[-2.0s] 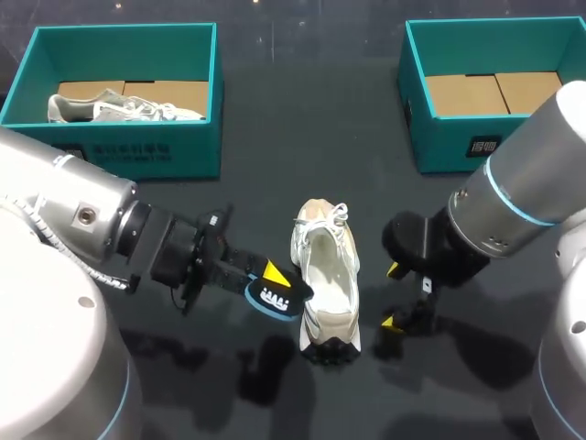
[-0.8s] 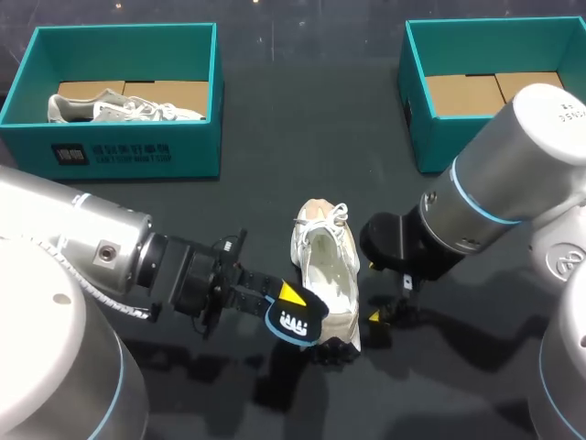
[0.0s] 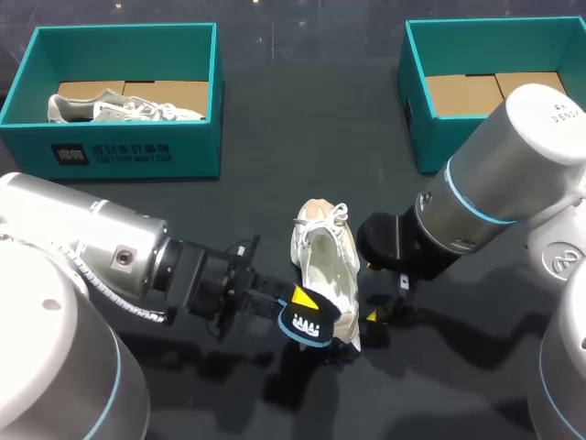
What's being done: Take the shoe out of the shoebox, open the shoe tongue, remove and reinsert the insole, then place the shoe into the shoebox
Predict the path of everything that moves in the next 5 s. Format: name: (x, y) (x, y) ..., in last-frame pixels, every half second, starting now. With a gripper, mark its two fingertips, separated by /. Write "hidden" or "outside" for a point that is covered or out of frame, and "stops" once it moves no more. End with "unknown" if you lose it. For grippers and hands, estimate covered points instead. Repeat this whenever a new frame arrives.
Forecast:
black insole with blue edge: (310, 317) (314, 310) (320, 305) (325, 303) (328, 300) (329, 298) (332, 294) (334, 292) stops
robot's left gripper: (315, 312)/(313, 315) (320, 307)/(319, 311) (327, 304)/(326, 308) (335, 304)/(334, 307) (339, 304)/(338, 307) (342, 301)/(341, 304) (348, 297)/(348, 300) (350, 295)/(350, 298) (345, 294)/(345, 297) (346, 289)/(346, 292) (347, 286)/(347, 290)

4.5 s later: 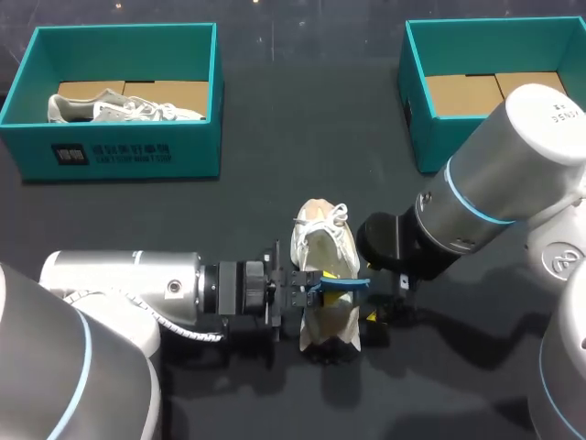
black insole with blue edge: (334, 288) (334, 290) (333, 291) (336, 288) (335, 290) (334, 287) (332, 282) (330, 275) (331, 274) (329, 270) (328, 265)

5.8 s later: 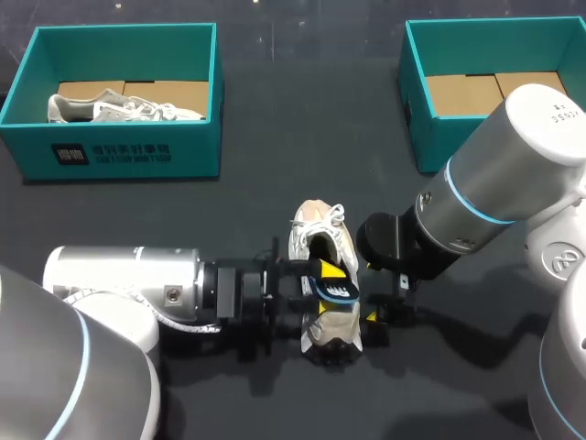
robot's left gripper: (344, 278)/(343, 298) (337, 290)/(336, 293) (344, 279)/(344, 290) (336, 281)/(334, 296) (338, 289)/(337, 292) (343, 279)/(340, 294) (336, 279)/(330, 301) (330, 282)/(321, 303) (304, 282)/(293, 302) (273, 283)/(258, 300) (228, 282)/(227, 282)
robot's right gripper: (372, 321)/(372, 274) (372, 321)/(372, 274) (372, 321)/(372, 274) (372, 321)/(372, 274) (372, 321)/(372, 274) (372, 321)/(372, 274) (372, 321)/(372, 274) (375, 320)/(376, 273) (415, 317)/(414, 271) (443, 310)/(440, 264) (445, 310)/(442, 264)

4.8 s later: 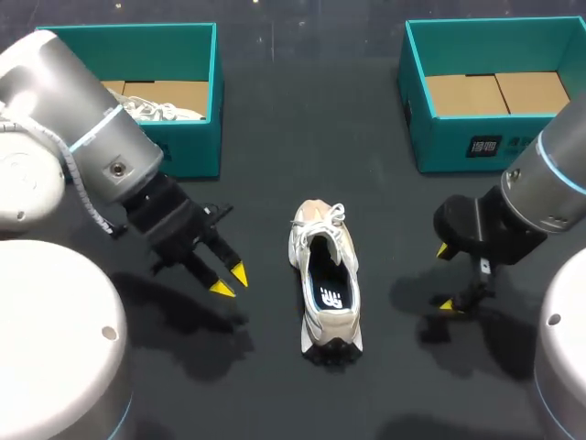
robot's left gripper: (242, 286)/(233, 294) (227, 276)/(226, 276) (229, 281)/(229, 281) (238, 275)/(238, 275) (268, 257)/(268, 257) (288, 261)/(288, 261) (315, 279)/(315, 279) (319, 302)/(319, 302) (328, 311)/(328, 311) (321, 306)/(321, 306) (322, 315)/(322, 315)
robot's right gripper: (445, 310)/(442, 264) (445, 310)/(442, 263) (476, 306)/(472, 261) (486, 307)/(481, 261) stops

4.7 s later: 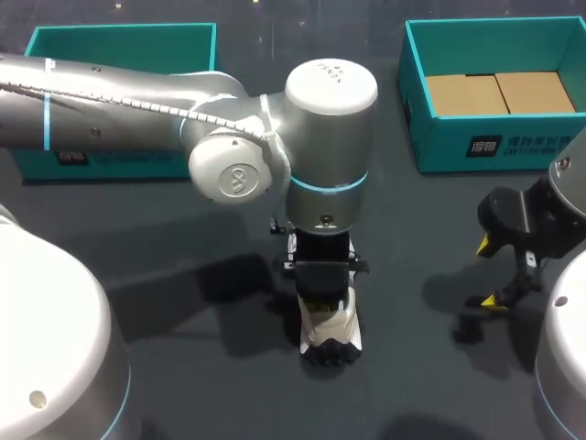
robot's left gripper: (316, 310)/(316, 310) (332, 314)/(332, 314) (318, 318)/(318, 318) (329, 321)/(329, 321) (337, 313)/(337, 313) (331, 319)/(331, 319) (343, 303)/(342, 303) (330, 290)/(330, 290) (337, 284)/(324, 287) (353, 285)/(316, 292) (355, 274)/(313, 283)

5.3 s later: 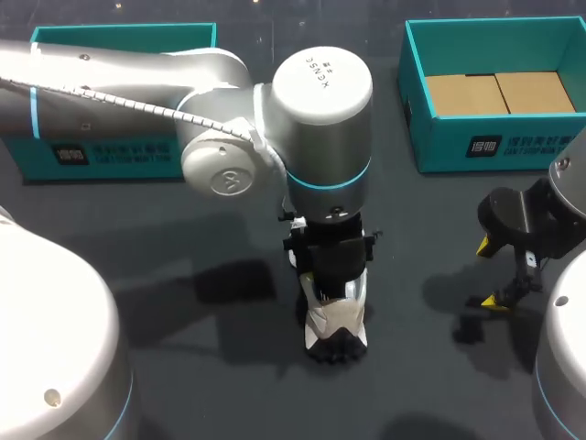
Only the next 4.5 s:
robot's left gripper: (355, 267)/(313, 276) (355, 262)/(314, 270) (351, 254)/(310, 261) (345, 250)/(303, 256) (335, 214)/(306, 221) (332, 213)/(314, 218) (332, 255)/(316, 258) (339, 260)/(325, 262) (337, 287)/(324, 289) (341, 267)/(300, 279)

